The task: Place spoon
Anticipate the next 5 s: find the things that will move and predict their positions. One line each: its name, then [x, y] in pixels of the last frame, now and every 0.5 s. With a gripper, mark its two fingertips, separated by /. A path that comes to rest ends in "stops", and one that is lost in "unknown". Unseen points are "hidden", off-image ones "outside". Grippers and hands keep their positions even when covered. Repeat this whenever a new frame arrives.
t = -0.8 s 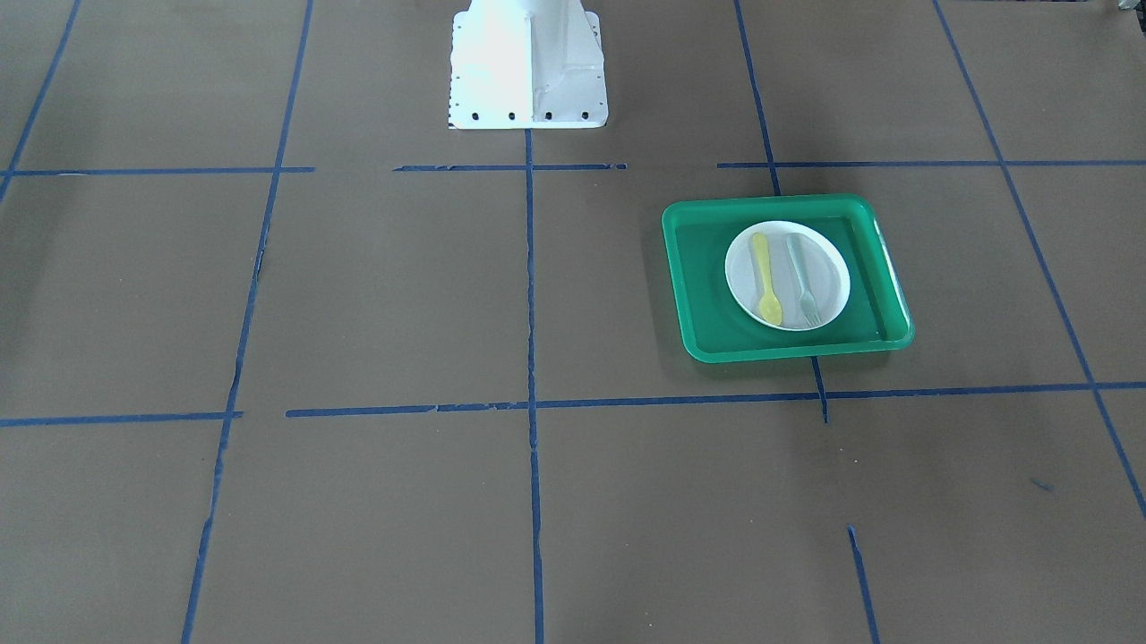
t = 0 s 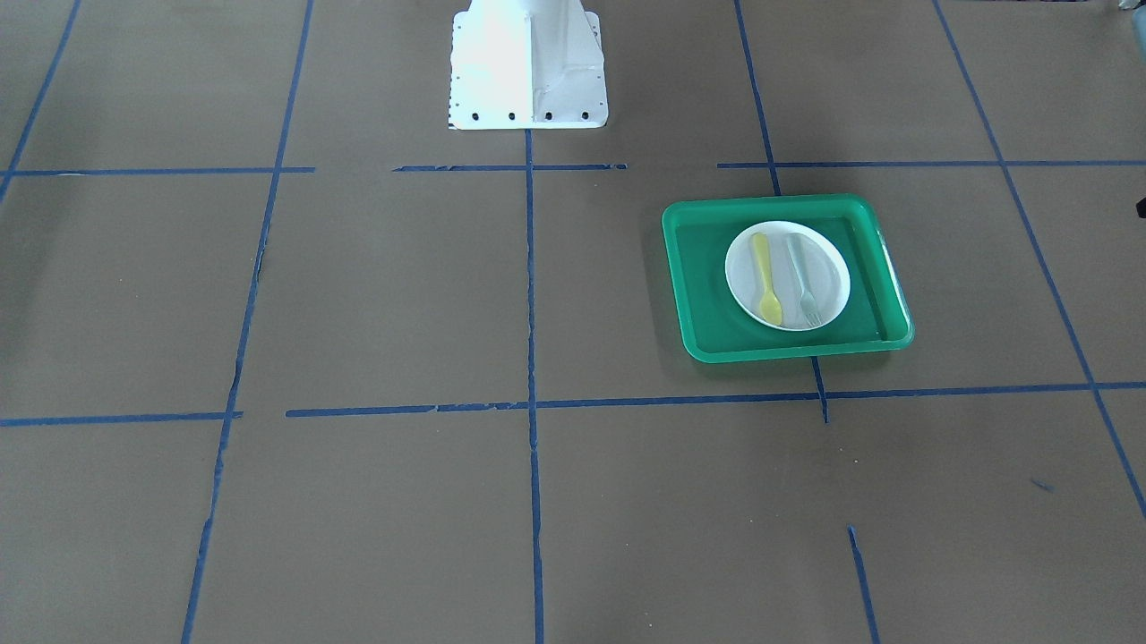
yellow plastic spoon: [766, 281] [766, 281] [766, 281] [766, 281] [766, 281] [766, 281] [767, 281] [771, 280] [774, 279] [766, 280] [733, 283]
black robot gripper: outside [886, 284]/[956, 290] [837, 284]/[905, 288] [769, 283]/[831, 285] [765, 284]/[815, 285] [761, 285]/[799, 286] [758, 286]/[784, 286] [764, 286]/[784, 286] [770, 285]/[783, 286] [762, 285]/[772, 287] [727, 287]/[743, 288]

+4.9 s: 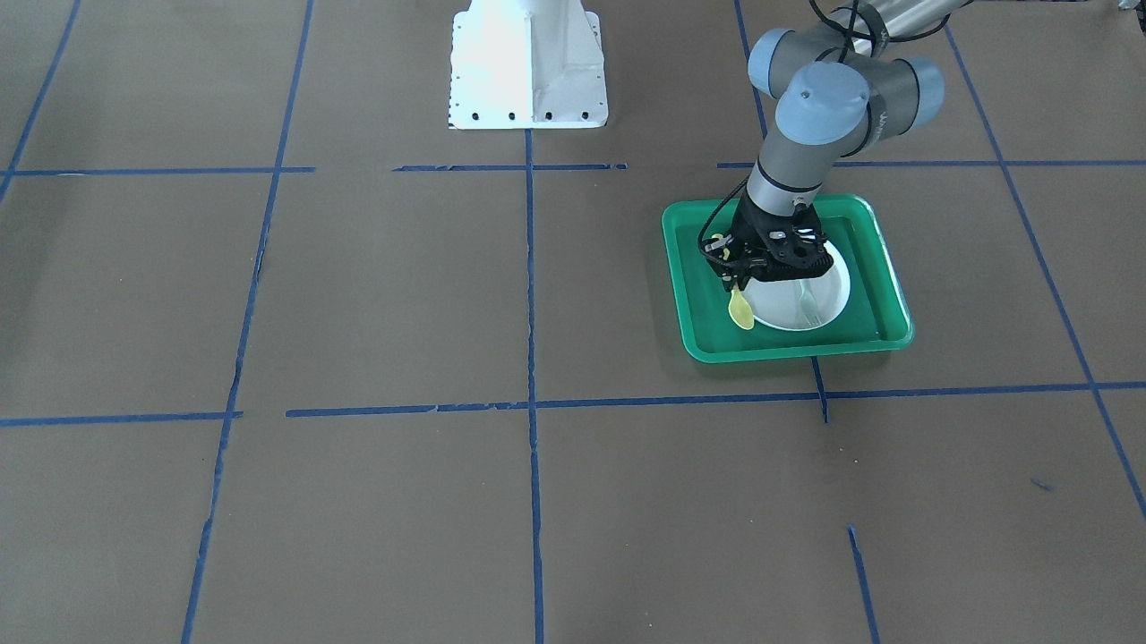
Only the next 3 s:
yellow plastic spoon: [736, 283] [718, 285] [705, 286] stops
black robot gripper: [731, 288]/[741, 290] [708, 283]/[750, 281] [737, 279]/[801, 279] [849, 279]/[919, 286] outside outside outside

